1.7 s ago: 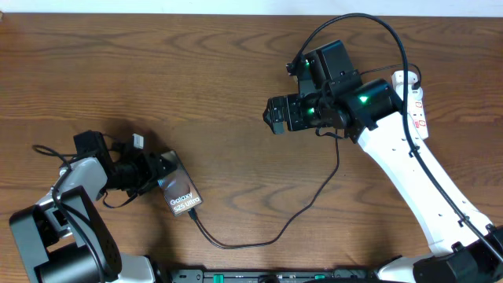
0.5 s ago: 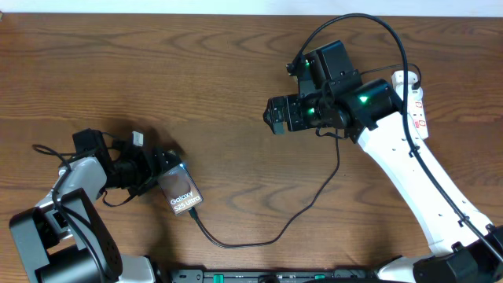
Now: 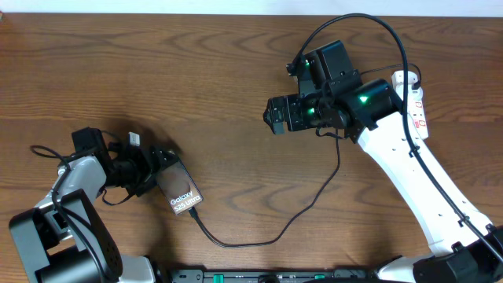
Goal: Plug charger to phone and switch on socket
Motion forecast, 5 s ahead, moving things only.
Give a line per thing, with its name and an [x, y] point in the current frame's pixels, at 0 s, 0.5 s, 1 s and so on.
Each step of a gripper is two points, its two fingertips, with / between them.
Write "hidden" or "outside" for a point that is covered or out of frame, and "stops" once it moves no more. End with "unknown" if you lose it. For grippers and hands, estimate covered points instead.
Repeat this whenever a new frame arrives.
robot's left gripper: [159, 178]/[176, 160] [156, 181]/[172, 160] [154, 182]/[170, 160] [142, 167]/[163, 148] [145, 158]/[172, 150] [147, 160]/[173, 152] [148, 163]/[174, 154] stops
robot's right gripper: [266, 118]/[303, 112] [266, 117]/[304, 111] [266, 117]/[304, 111] [277, 112]/[316, 106] [403, 35]/[444, 49] [440, 58]/[467, 75] [417, 80]/[441, 91] [401, 84]/[426, 92] [402, 85]/[429, 93] [399, 89]/[425, 99] [394, 93]/[419, 103]

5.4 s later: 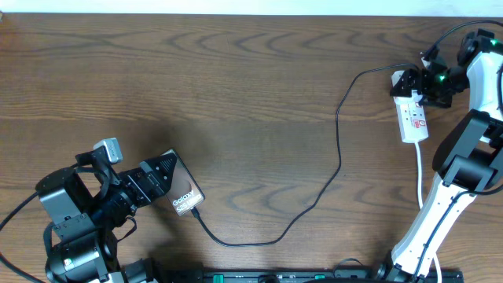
robot's left gripper: [149, 167]/[175, 157] [149, 167]/[176, 157] [149, 168]/[176, 157] [148, 168]/[175, 157] [147, 169]/[174, 157] [147, 169]/[174, 157] [147, 169]/[174, 157] [146, 179]/[177, 166] [121, 150]/[164, 150] [118, 153]/[159, 150] [126, 166]/[164, 159]
robot's right gripper: [391, 94]/[418, 103] [389, 93]/[416, 102] [390, 92]/[416, 102] [417, 89]/[442, 105] [454, 62]/[494, 80] [465, 62]/outside stops

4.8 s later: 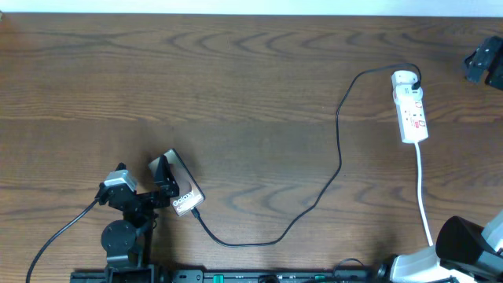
robot's right gripper: [466, 62]/outside [466, 62]/outside [466, 62]/outside [466, 62]/outside [453, 36]/outside [401, 87]/[449, 89] [378, 134]/[426, 132] [371, 157]/[414, 160] stops

